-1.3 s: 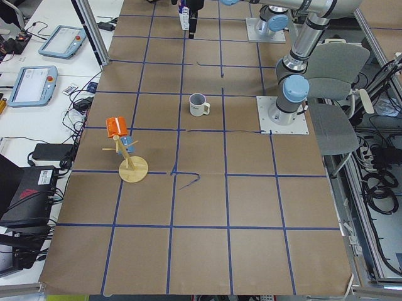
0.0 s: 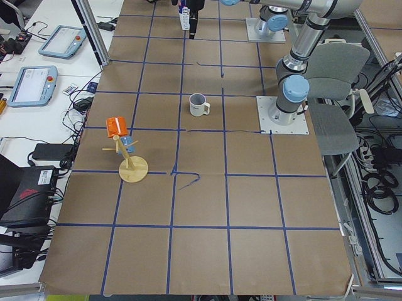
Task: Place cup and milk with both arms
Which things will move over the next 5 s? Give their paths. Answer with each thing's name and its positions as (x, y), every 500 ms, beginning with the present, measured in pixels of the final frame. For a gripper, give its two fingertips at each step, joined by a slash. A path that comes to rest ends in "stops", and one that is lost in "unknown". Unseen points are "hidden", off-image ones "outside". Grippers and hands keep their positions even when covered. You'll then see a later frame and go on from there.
white mug: (199, 105) (199, 105) (198, 105) (197, 103) (195, 102) (190, 97) (174, 78) (158, 59) (151, 57) (146, 56) (146, 56)
blue and white milk carton: (185, 16) (185, 16) (185, 16) (186, 15) (186, 14) (186, 13) (186, 8) (186, 4) (181, 5) (175, 8) (163, 16)
robot's left gripper: (191, 40)/(192, 27) (194, 49)/(193, 37) (197, 75)/(197, 63) (199, 98)/(200, 86) (199, 100)/(200, 95) (191, 90)/(191, 90) (175, 65)/(175, 65) (158, 51)/(158, 51) (149, 48)/(149, 47) (150, 52)/(151, 46) (153, 46)/(156, 35)
robot's right gripper: outside outside outside outside (182, 4)/outside (186, 10)/(185, 2) (187, 10)/(186, 4) (187, 6)/(186, 3) outside (176, 1)/outside (164, 7)/(164, 5)

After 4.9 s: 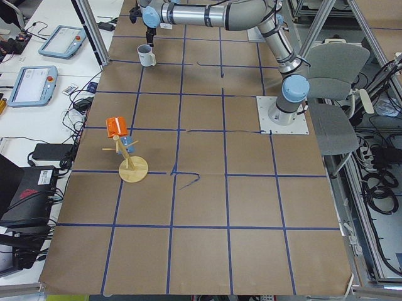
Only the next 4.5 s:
blue and white milk carton: (165, 14) (153, 23) (150, 27) (147, 31) (146, 34) stops
robot's left gripper: (152, 47)/(154, 36) (167, 43)/(170, 31) (188, 45)/(192, 33) (192, 44)/(196, 32) (185, 45)/(189, 34) stops
robot's right gripper: (166, 6)/(166, 4) (154, 15)/(154, 13) (149, 25)/(149, 23) (145, 29)/(146, 27) (147, 34)/(147, 32) (147, 36)/(148, 32) (144, 29)/(147, 22) (153, 3)/outside outside outside

